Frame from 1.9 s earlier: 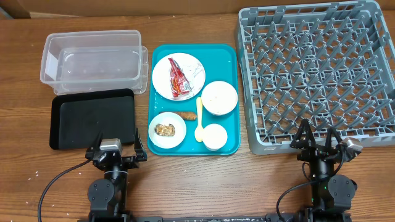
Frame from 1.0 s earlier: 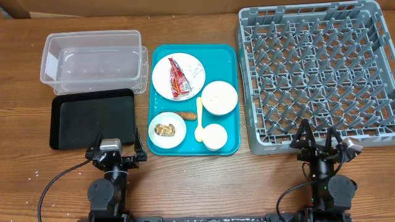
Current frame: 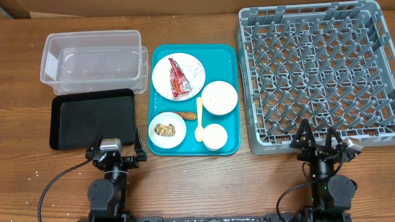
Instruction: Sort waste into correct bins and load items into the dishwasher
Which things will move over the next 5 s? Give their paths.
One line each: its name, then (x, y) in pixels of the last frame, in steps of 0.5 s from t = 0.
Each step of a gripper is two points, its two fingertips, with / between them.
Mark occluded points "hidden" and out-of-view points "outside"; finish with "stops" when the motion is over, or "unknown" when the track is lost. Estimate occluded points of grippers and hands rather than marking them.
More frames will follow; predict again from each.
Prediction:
red foil wrapper: (179, 79) (179, 79) (179, 79) (179, 79) (179, 79) (179, 79) (179, 79) (180, 80) (154, 69) (103, 50) (105, 60)
white paper napkin: (181, 76) (181, 76) (181, 76) (181, 76) (181, 76) (181, 76) (181, 76) (181, 78) (154, 66) (100, 44) (103, 63)
robot's left gripper: (103, 132)/(136, 129) (103, 132)/(136, 129) (102, 131)/(136, 129) (111, 122)/(147, 129) (114, 61)/(151, 75) (157, 37)/(183, 46) (171, 75)/(194, 83) (179, 80)/(187, 83) (178, 57)/(178, 57) (97, 49)/(98, 49) (86, 67)/(112, 55)
robot's right gripper: (304, 120)/(331, 127) (304, 120)/(331, 127) (306, 117)/(333, 122) (313, 121)/(351, 116) (319, 96)/(360, 95) (306, 88)/(343, 91) (300, 91)/(335, 95) (297, 91)/(331, 96) stops

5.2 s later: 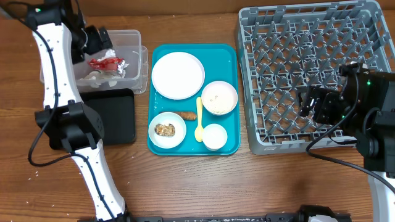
white bowl: (167, 130) (167, 130) (167, 130) (167, 130) (167, 130) (167, 130) (167, 130) (166, 135) (163, 116) (112, 117) (90, 120)
brown food chunk: (165, 129) (165, 129) (165, 129) (165, 129) (165, 129) hidden hidden hidden (160, 114) (111, 121) hidden
robot's left gripper: (85, 60)/(112, 47) (108, 37)/(137, 27) (169, 71)/(197, 74) (189, 86)/(206, 92) (163, 102)/(185, 105) (161, 127)/(180, 128) (177, 136)/(191, 137) (183, 138)/(183, 138) (184, 123)/(184, 123) (134, 111)/(134, 111) (102, 122)/(103, 122)
robot's right gripper: (297, 93)/(331, 98) (296, 95)/(330, 100) (296, 97)/(330, 102) (295, 96)/(329, 102) (293, 96)/(325, 102) (286, 95)/(316, 101) stops

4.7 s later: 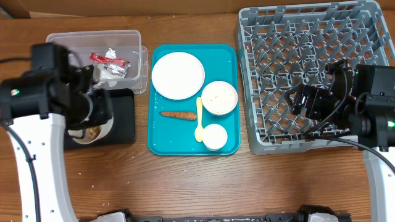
white bowl: (90, 122) (90, 118) (107, 109) (97, 104) (104, 102) (159, 116) (171, 127) stops
robot's left gripper: (111, 115)/(111, 115) (100, 113)/(100, 113) (105, 101)/(105, 101) (78, 103)/(78, 103) (103, 91)/(103, 91) (182, 126)/(182, 126) (179, 139)/(191, 144) (192, 103)/(205, 108) (201, 98)/(212, 103) (219, 101)/(229, 113) (224, 109)/(228, 115)

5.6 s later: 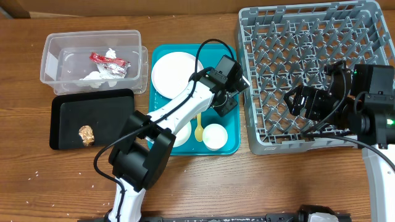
pale pink bowl: (216, 93) (204, 82) (176, 86) (133, 104) (111, 119) (115, 113) (111, 101) (102, 102) (100, 104) (109, 91) (184, 81)
white rice: hidden (197, 78) (175, 88) (131, 107) (107, 123) (109, 121) (114, 123) (109, 123) stops
robot's left gripper: (224, 103)/(225, 103) (221, 93)/(221, 93) (188, 92)/(189, 92) (151, 104)/(151, 104) (123, 113)/(123, 113) (115, 105)/(115, 105) (104, 96)/(104, 96) (95, 96)/(95, 96) (91, 96)/(91, 96) (105, 91)/(105, 91) (200, 82)/(200, 82)

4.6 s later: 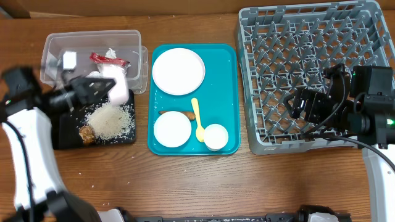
pale pink bowl: (115, 84) (201, 80) (217, 97) stops
white cup: (214, 137) (214, 137) (214, 137) (214, 137) (214, 137) (215, 125) (216, 94) (221, 71) (241, 75) (260, 80) (296, 117)
robot's left gripper: (115, 81)/(115, 81) (213, 90)/(213, 90) (221, 109)/(221, 109) (210, 103)/(223, 114) (191, 113)/(209, 120) (205, 131)/(206, 131) (200, 86)/(200, 86) (209, 72)/(209, 72) (217, 80)/(217, 79) (211, 77)/(212, 76) (190, 85)/(197, 86)
robot's right gripper: (285, 101)/(315, 108) (285, 100)/(315, 107) (285, 100)/(315, 106) (285, 100)/(315, 106) (285, 100)/(315, 106) (285, 100)/(315, 106) (271, 86)/(294, 87) (216, 88)/(230, 69) (212, 83)/(221, 69) (256, 83)/(272, 81) (290, 116)/(312, 121)

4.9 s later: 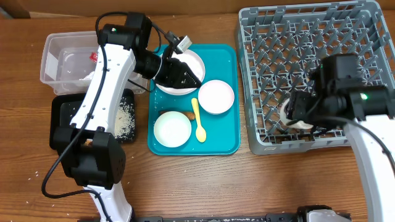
pale pink bowl: (216, 97) (216, 97) (216, 97) (216, 97) (216, 97) (216, 97) (215, 98) (209, 105) (270, 32) (275, 10) (268, 17)
white cup: (296, 115) (295, 124) (286, 128) stops
robot's left gripper: (194, 84)/(200, 84) (186, 86)/(194, 87) (184, 86)/(193, 87) (184, 92)/(197, 95) (183, 80)/(198, 81) (160, 77)/(177, 74) (152, 78)/(179, 73) stops
robot's right gripper: (288, 111)/(310, 116) (286, 118)/(311, 124) (284, 115)/(310, 122) (260, 89)/(287, 92) (235, 89)/(261, 90) (219, 101)/(234, 105) (220, 111)/(229, 114) (228, 112)/(228, 112) (299, 38)/(299, 38) (296, 15)/(296, 15) (290, 26)/(290, 26)

